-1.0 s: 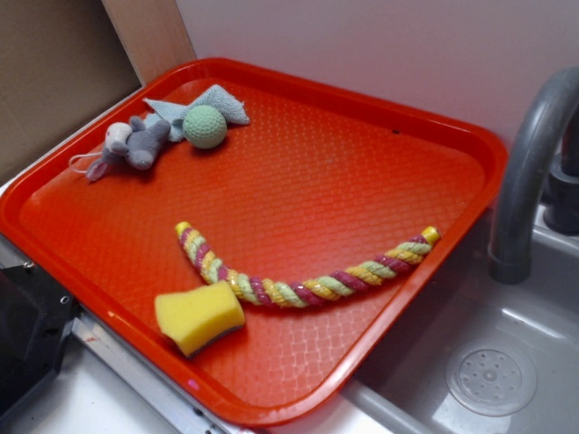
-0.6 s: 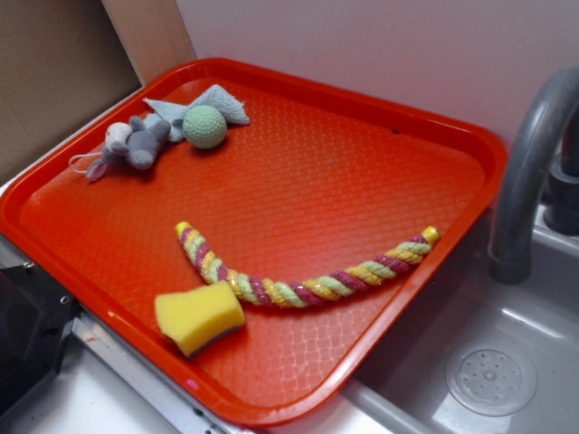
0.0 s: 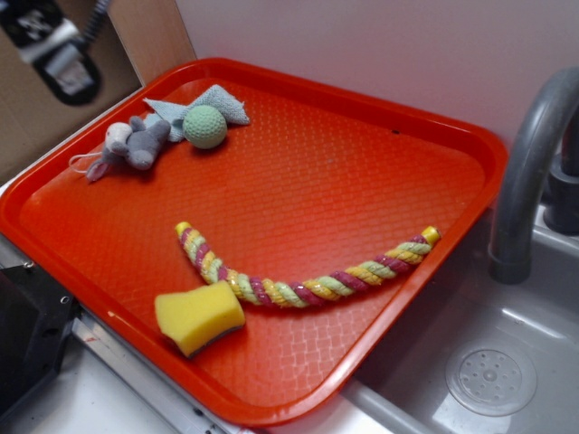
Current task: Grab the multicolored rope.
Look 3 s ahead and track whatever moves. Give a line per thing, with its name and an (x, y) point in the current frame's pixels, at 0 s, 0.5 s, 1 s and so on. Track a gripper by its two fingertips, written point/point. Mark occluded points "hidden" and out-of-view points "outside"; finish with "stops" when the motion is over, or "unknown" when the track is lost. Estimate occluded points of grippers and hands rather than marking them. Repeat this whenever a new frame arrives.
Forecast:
multicolored rope: (295, 293) (295, 293) (295, 293) (295, 293) (295, 294) (291, 289) (280, 272)
yellow sponge: (199, 317) (199, 317) (199, 317) (199, 317) (199, 318) (194, 317) (175, 309)
robot's right gripper: (76, 47)/(97, 77) (219, 139)/(232, 191) (273, 216)/(284, 278) (291, 265)/(301, 334) (298, 282)/(308, 341) (304, 294)/(311, 324) (248, 187)/(262, 211)

